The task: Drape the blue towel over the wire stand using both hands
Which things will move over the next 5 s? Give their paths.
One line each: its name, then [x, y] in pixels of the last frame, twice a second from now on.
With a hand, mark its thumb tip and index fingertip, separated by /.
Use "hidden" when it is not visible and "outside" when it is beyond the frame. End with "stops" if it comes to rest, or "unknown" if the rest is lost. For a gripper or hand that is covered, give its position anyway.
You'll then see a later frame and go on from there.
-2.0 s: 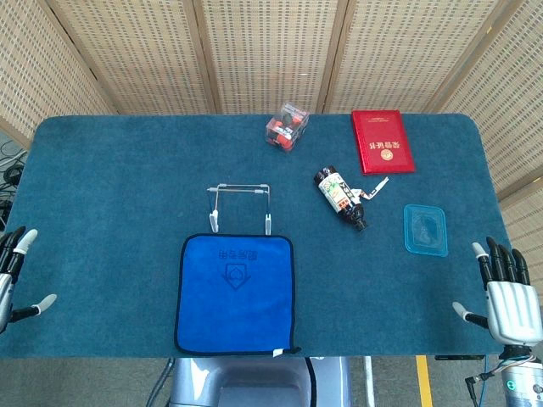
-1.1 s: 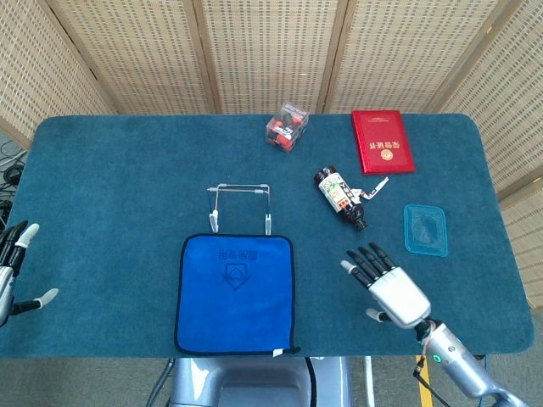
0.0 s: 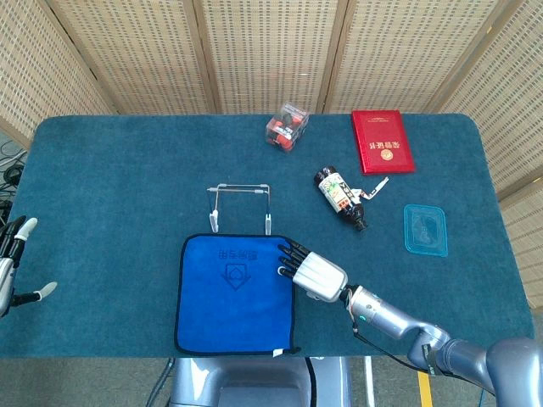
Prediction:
left robot hand: [55, 284]/[35, 220] [53, 284]/[31, 220] [50, 285]/[29, 220] [49, 284]/[27, 220] [48, 284]/[26, 220] [46, 284]/[23, 220] [45, 284]/[21, 220] [55, 281]/[37, 217] [94, 287]/[105, 248] [130, 288]/[152, 268] [151, 288]/[171, 276]
right robot hand: [306, 293]/[279, 270] [304, 292]/[277, 271] [295, 290]/[271, 269] [288, 287]/[265, 268] [281, 283]/[263, 266] [281, 286]/[267, 271] [278, 289]/[266, 277] stops

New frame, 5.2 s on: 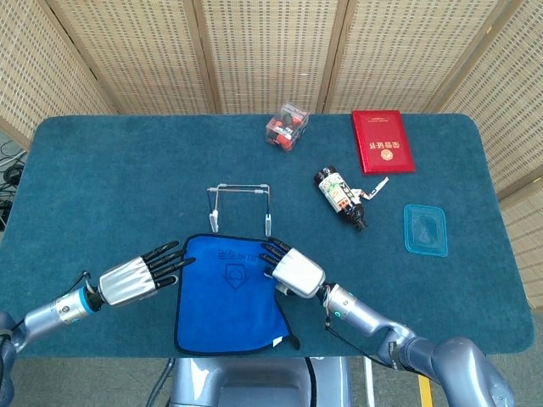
blue towel: [232, 294] [232, 294] [232, 293] [232, 293] [232, 293] [232, 293] [233, 293] [235, 293] [235, 293] [235, 284] [235, 265]
left robot hand: [158, 288]/[176, 279] [168, 290]/[185, 280] [180, 294]/[197, 283] [189, 294]/[205, 284] [195, 294]/[210, 287] [199, 293]/[210, 287] [204, 290]/[213, 285] [204, 290]/[210, 287] [200, 289]/[204, 286] [193, 280]/[200, 275] [194, 261]/[204, 255]
right robot hand: [277, 285]/[265, 274] [277, 283]/[266, 271] [277, 282]/[266, 270] [277, 282]/[266, 270] [277, 282]/[266, 270] [277, 281]/[268, 270] [278, 280]/[269, 270] [280, 280]/[271, 270] [279, 280]/[271, 269] [273, 272]/[267, 260] [268, 248]/[263, 234]

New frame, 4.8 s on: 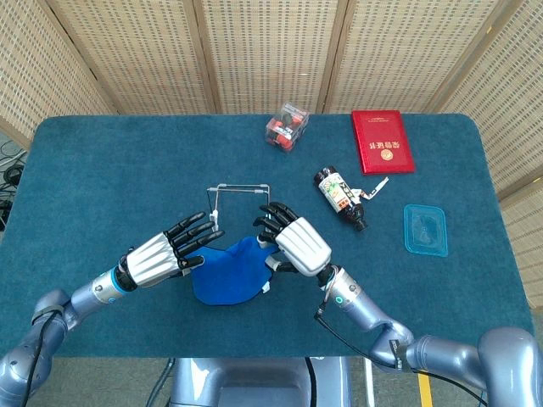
blue towel: [232, 272] [238, 254] [240, 236] [241, 223] [243, 211] [243, 198] [243, 182] [239, 182] [238, 189] [237, 196] [240, 201]
left robot hand: [192, 268]/[201, 262] [198, 251]/[207, 245] [198, 235]/[207, 229] [195, 221]/[203, 216] [195, 209]/[202, 202] [199, 192]/[204, 184] [197, 176]/[202, 168] [190, 175]/[194, 165] [186, 181]/[188, 171] [183, 187]/[185, 177] [187, 193]/[190, 184]
right robot hand: [267, 259]/[262, 246] [268, 232]/[264, 217] [269, 213]/[265, 197] [279, 199]/[277, 183] [285, 188]/[284, 172] [284, 176]/[284, 161] [283, 158]/[284, 142] [288, 165]/[288, 148] [288, 176]/[287, 159] [287, 185]/[286, 169] [289, 189]/[289, 174]

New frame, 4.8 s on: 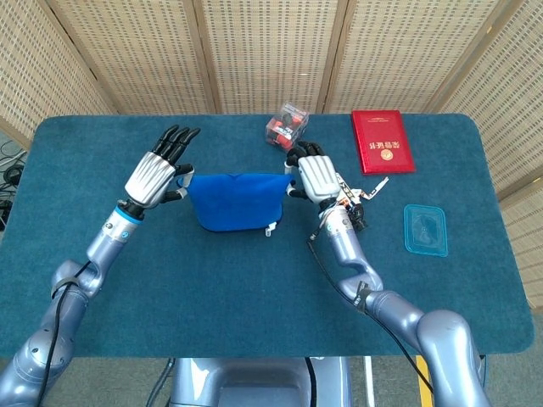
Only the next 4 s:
left robot hand: [185, 192]/[187, 182] [191, 195]/[193, 187] [193, 196]/[195, 188] [194, 197]/[196, 190] [193, 198]/[196, 189] [191, 198]/[207, 159] [180, 196]/[197, 146] [156, 190]/[167, 137] [113, 199]/[109, 139]
right robot hand: [288, 188]/[288, 173] [291, 190]/[290, 176] [289, 193]/[288, 177] [288, 195]/[286, 179] [287, 197]/[281, 169] [285, 201]/[279, 157] [286, 202]/[281, 152] [305, 203]/[298, 149] [352, 215]/[347, 159]

